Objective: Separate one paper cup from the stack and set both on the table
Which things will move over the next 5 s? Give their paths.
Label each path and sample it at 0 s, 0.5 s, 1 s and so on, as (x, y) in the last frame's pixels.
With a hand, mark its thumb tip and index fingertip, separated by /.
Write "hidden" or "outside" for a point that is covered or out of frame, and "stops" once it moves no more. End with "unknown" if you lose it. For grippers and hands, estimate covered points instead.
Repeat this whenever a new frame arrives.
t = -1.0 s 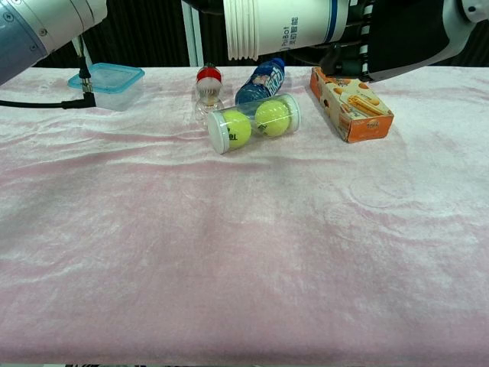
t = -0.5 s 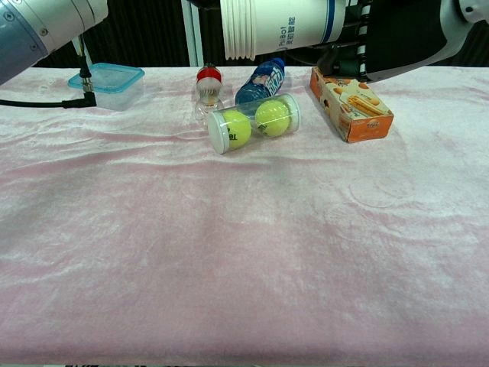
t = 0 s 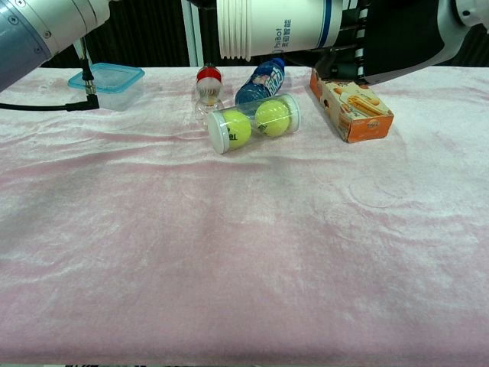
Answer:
stack of white paper cups: (274, 21) (274, 21) (268, 24) (225, 27) (169, 34) (107, 58) (48, 112) (44, 150) (43, 164) (42, 167) (34, 171)
single white paper cup: (293, 20) (300, 20) (317, 23) (349, 21) (391, 24) (425, 41) (433, 65) (445, 83) (438, 109) (439, 112) (442, 115)
left robot hand: (235, 2)/(239, 0) (232, 2)/(237, 0) (226, 3)/(231, 0) (199, 2)/(206, 0) (161, 7)/(168, 4) (104, 28)/(109, 22) (46, 86)/(51, 80) (47, 126)/(48, 120) (49, 142)/(50, 137) (45, 146)/(46, 141) (31, 158)/(47, 144)
right robot hand: (307, 0)/(293, 20) (314, 0)/(300, 20) (329, 0)/(317, 21) (361, 0)/(350, 18) (398, 4)/(391, 17) (429, 18)/(424, 27) (434, 49)/(434, 48) (444, 76)/(442, 64) (435, 107)/(426, 89) (435, 112)/(426, 93) (437, 115)/(429, 96)

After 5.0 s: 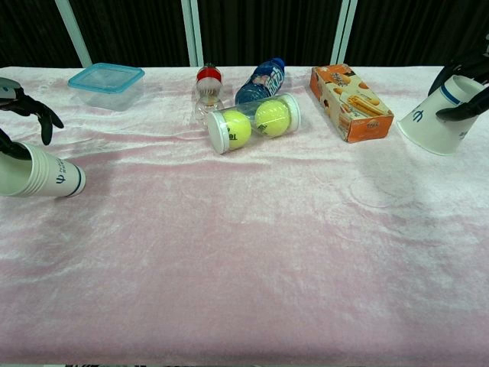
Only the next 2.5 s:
stack of white paper cups: (34, 171) (40, 163) (58, 155) stops
single white paper cup: (442, 115) (445, 112) (446, 127) (434, 174) (440, 190) (441, 193)
left robot hand: (31, 158)/(47, 144) (37, 143)/(49, 124) (49, 138)/(57, 116) (45, 122)/(63, 94) (41, 120)/(61, 88) outside
right robot hand: (437, 115)/(429, 96) (441, 110)/(432, 93) (439, 135)/(427, 112) (428, 182)/(413, 161) (441, 195)/(407, 134) outside

